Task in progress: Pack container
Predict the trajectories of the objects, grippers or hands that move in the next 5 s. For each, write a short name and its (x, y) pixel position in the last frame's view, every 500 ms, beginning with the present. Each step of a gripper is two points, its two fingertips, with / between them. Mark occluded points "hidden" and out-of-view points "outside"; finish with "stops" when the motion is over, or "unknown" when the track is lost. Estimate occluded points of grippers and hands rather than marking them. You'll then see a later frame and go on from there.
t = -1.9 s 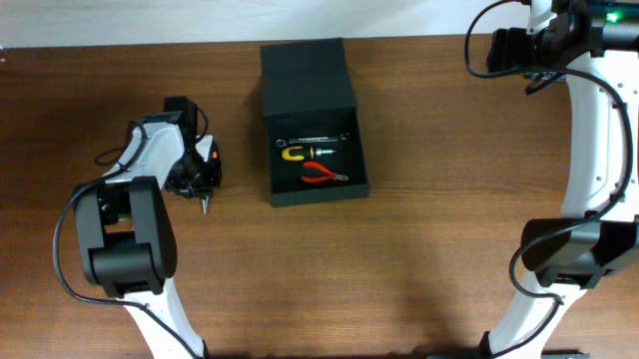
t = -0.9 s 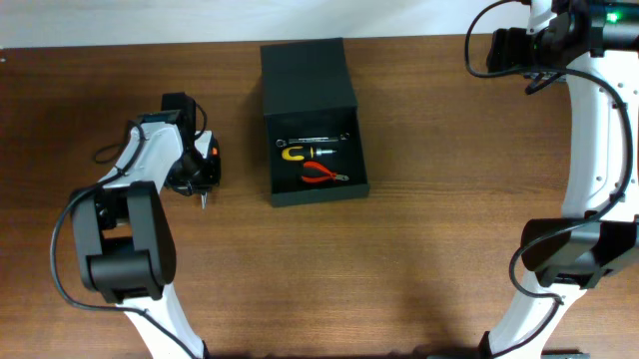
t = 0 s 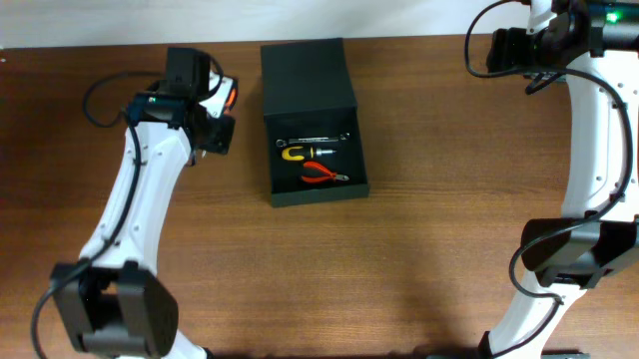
orange and black long-nose pliers: (218, 122) hidden (318, 162) (319, 184) (320, 189) stops
robot's left gripper: (207, 129)/(214, 131) (278, 130)/(282, 136) (294, 159)/(297, 165) (292, 177)/(298, 191) (296, 142)/(312, 171) (242, 137)/(256, 147) (111, 151)/(162, 147) (120, 199)/(165, 194) (123, 203)/(160, 202) (118, 204)/(152, 202) (130, 203)/(139, 203)

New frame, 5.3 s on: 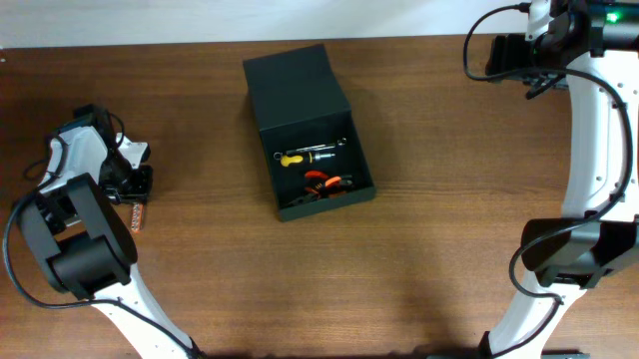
orange socket rail: (138, 203) (121, 176) (199, 113) (312, 114) (310, 138) (304, 141) (298, 140) stops
red-handled cutters: (326, 182) (326, 182) (326, 182) (326, 182) (326, 182) (324, 178) (321, 175) (321, 175) (321, 175) (316, 176) (313, 177)
robot's left gripper: (132, 203)/(136, 203) (118, 170)/(123, 170) (213, 107)/(217, 109) (312, 111)/(314, 115) (307, 137)/(309, 141) (290, 127)/(306, 163) (301, 94)/(324, 135) (216, 87)/(216, 87) (182, 91)/(188, 90) (206, 145)/(208, 145) (220, 116)/(224, 114)
robot's right gripper: (489, 71)/(532, 75) (489, 71)/(532, 75) (488, 71)/(532, 75) (509, 70)/(556, 80) (545, 71)/(590, 88) (544, 72)/(588, 89) (548, 82)/(576, 94) (498, 96)/(498, 96) (409, 157)/(410, 157) (371, 182)/(371, 182) (368, 152)/(368, 152)

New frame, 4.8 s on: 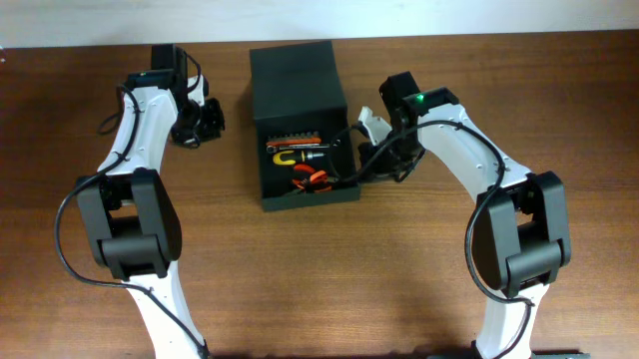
dark green hinged box: (304, 126) (304, 126) (304, 126) (304, 126) (304, 126) (304, 124) (305, 118) (310, 106) (315, 117) (316, 127) (316, 124)
orange socket rail: (294, 140) (294, 140) (294, 140) (294, 140) (294, 140) (294, 139) (295, 136) (303, 135) (306, 139) stops
robot's left gripper: (213, 134)/(215, 133) (233, 107)/(233, 107) (243, 119)/(243, 119) (247, 103)/(247, 103) (254, 108)/(254, 108) (257, 96)/(257, 96) (259, 77)/(259, 77) (263, 66)/(263, 66) (266, 68)/(266, 68) (262, 97)/(263, 96) (273, 107)/(275, 104)
robot's right gripper: (361, 179)/(361, 179) (390, 107)/(390, 107) (374, 93)/(374, 93) (366, 109)/(366, 109) (361, 111)/(361, 111) (343, 108)/(343, 108) (347, 86)/(347, 86) (351, 80)/(351, 80) (385, 77)/(385, 77) (387, 98)/(387, 98) (359, 110)/(359, 110)

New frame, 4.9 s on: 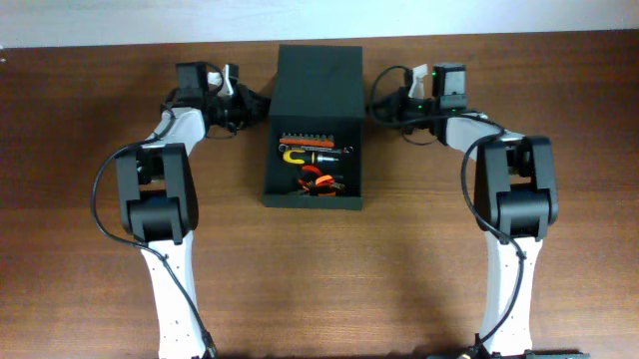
dark green hinged box: (316, 127) (316, 113) (312, 101) (310, 110) (313, 145) (326, 165) (327, 172) (326, 177) stops
silver wrench: (316, 150) (316, 147) (313, 147) (313, 147) (321, 148) (336, 158) hidden hidden hidden hidden hidden
yellow and black screwdriver: (310, 158) (310, 155) (309, 155) (309, 155) (313, 155) (326, 162) hidden hidden hidden hidden hidden
red-handled cutters: (319, 179) (321, 177) (319, 177) (319, 177) (323, 177) (332, 185) hidden hidden hidden hidden hidden
robot's left gripper: (267, 106)/(270, 104) (272, 77)/(273, 76) (273, 64)/(273, 64) (273, 58)/(273, 58) (265, 106)/(265, 106) (262, 137)/(262, 137) (234, 118)/(234, 118) (262, 116)/(266, 116) (280, 136)/(284, 138) (291, 139)/(294, 141) (301, 152)/(304, 154)
robot's right gripper: (365, 108)/(365, 108) (360, 86)/(360, 86) (354, 82)/(354, 82) (354, 60)/(354, 61) (362, 113)/(362, 113) (387, 147)/(387, 147) (397, 140)/(397, 140) (380, 173)/(380, 173) (379, 212)/(379, 212) (366, 245)/(366, 245) (360, 243)/(360, 243)

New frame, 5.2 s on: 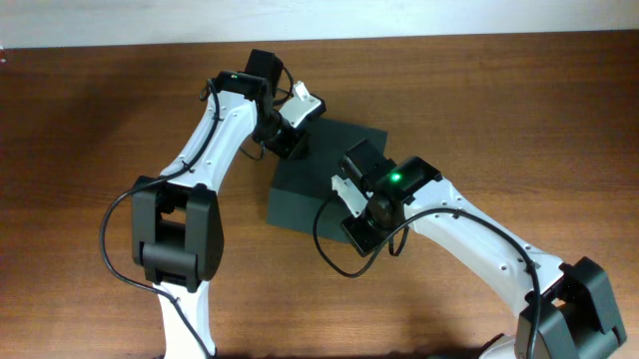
dark green hinged box: (326, 177) (326, 177) (326, 173) (328, 165) (329, 158) (329, 150) (326, 146) (322, 148) (313, 149) (298, 151) (294, 152)
robot's left gripper: (302, 153)/(305, 154) (302, 153)/(305, 154) (302, 152)/(305, 154) (302, 151)/(305, 153) (301, 151)/(304, 152) (298, 150)/(301, 152) (297, 153)/(303, 157) (240, 124)/(267, 130) (218, 129)/(246, 132) (208, 131)/(237, 134) (189, 116)/(221, 120)
robot's right gripper: (359, 242)/(359, 242) (354, 243)/(355, 243) (348, 221)/(348, 221) (350, 209)/(350, 209) (347, 198)/(347, 198) (343, 182)/(343, 182) (345, 183)/(345, 183) (388, 143)/(389, 143) (375, 163)/(375, 163) (346, 189)/(346, 189) (411, 136)/(411, 136)

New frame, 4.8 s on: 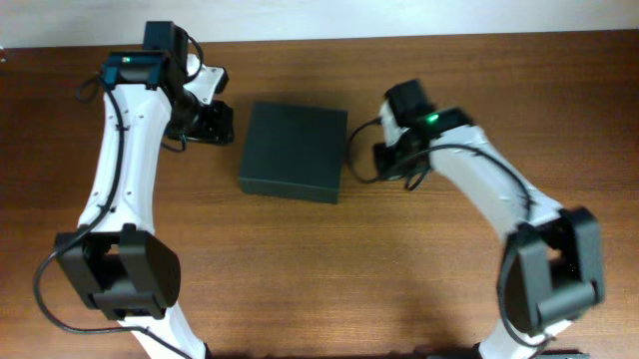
robot's left gripper: (202, 133)/(230, 136) (148, 102)/(208, 113) (112, 144)/(191, 157) (117, 154)/(193, 167) stops
robot's right gripper: (389, 167)/(389, 167) (448, 100)/(448, 100) (580, 189)/(593, 187) (556, 212)/outside (555, 214)/outside (557, 204)/outside (481, 221)/(539, 226) (471, 230)/(526, 235) (470, 231)/(524, 236) stops

